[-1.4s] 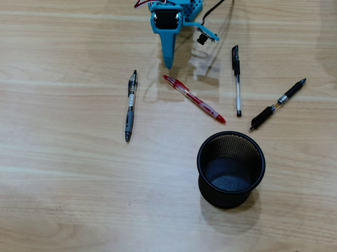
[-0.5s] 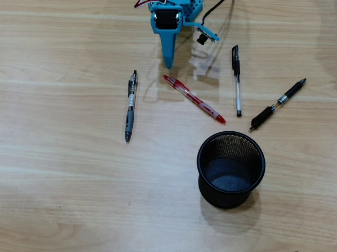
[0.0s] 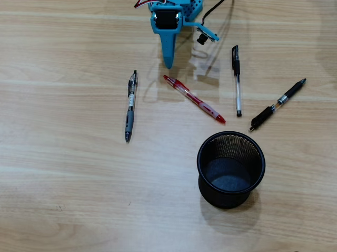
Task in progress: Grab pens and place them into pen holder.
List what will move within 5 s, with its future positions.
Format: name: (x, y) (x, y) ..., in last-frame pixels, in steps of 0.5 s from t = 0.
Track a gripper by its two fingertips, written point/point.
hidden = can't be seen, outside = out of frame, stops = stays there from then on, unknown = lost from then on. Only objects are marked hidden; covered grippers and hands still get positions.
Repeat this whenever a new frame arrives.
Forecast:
blue robot gripper: (168, 69)/(169, 67) (162, 66)/(163, 64) (155, 63)/(156, 62) (148, 60)/(150, 59) (150, 50)/(153, 50) (138, 47)/(153, 49) (132, 68)/(150, 69) (126, 88)/(147, 89) (120, 109)/(144, 108) (125, 106)/(142, 106) (131, 104)/(141, 105)

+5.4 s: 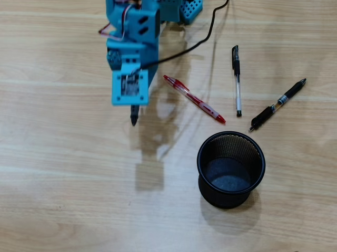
gray-grip retractable pen: (138, 88) (190, 73) (229, 94) (242, 141) (232, 157) (222, 174) (228, 176) (233, 177) stops
blue robot gripper: (135, 90)/(143, 91) (184, 79)/(195, 79) (224, 100)/(236, 98) (239, 143)/(251, 139) (228, 147)/(250, 141) (210, 131)/(240, 123) (197, 95)/(213, 91) (187, 70)/(192, 67) (188, 87)/(200, 74) (189, 99)/(203, 83) (190, 108)/(202, 93)

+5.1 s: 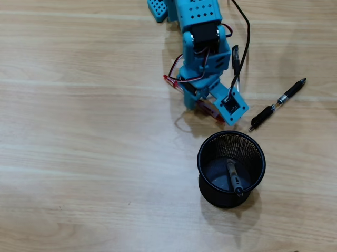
red retractable pen: (195, 99) (196, 73) (197, 47) (218, 52) (249, 113) (249, 160) (243, 164) stops
blue robot gripper: (190, 110)/(202, 95) (191, 81)/(202, 72) (192, 53)/(203, 49) (212, 58)/(224, 57) (243, 119)/(256, 116) (243, 165)/(258, 157) (238, 156)/(264, 149) (242, 67)/(248, 67) (238, 28)/(245, 27) (232, 24)/(247, 23) (226, 62)/(254, 61)

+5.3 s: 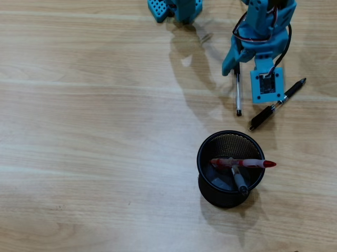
clear pen with black cap: (237, 81) (237, 81) (240, 80) (249, 81) hidden (213, 22) (240, 48) (266, 81) (253, 115) (239, 142) (235, 151)
blue robot gripper: (224, 75)/(256, 75) (229, 97)/(256, 92) (241, 100)/(256, 95) (251, 97)/(257, 94) (229, 58)/(235, 57) (212, 33)/(223, 31) (241, 37)/(255, 35) (272, 55)/(287, 52) (259, 102)/(272, 98) (241, 125)/(263, 118) (261, 105)/(276, 99)

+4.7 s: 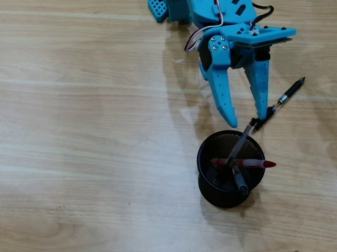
black retractable pen: (278, 106) (278, 106) (278, 106) (278, 106) (278, 106) (277, 104) (276, 103) (259, 83) (258, 67) (255, 52) (258, 43)
blue robot gripper: (234, 127)/(262, 119) (278, 90)/(284, 86) (291, 64)/(289, 62) (299, 73)/(295, 70) (321, 86)/(291, 72) (311, 92)/(279, 73) (293, 97)/(267, 75) (274, 81)/(267, 75) (274, 65)/(267, 58) (275, 50)/(270, 45) (278, 31)/(281, 36)

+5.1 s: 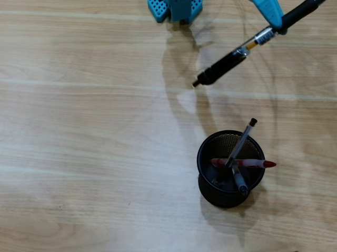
black retractable pen: (259, 41) (258, 39) (251, 38) (233, 79) (221, 112) (218, 133) (214, 153) (212, 165) stops
blue robot gripper: (279, 27)/(283, 34) (263, 18)/(281, 20) (251, 17)/(269, 18) (229, 67)/(245, 66) (216, 100)/(231, 97) (213, 109)/(231, 105) (211, 118)/(231, 114) (204, 115)/(222, 110) (190, 93)/(202, 89) (176, 71)/(181, 69) (168, 58)/(168, 56)

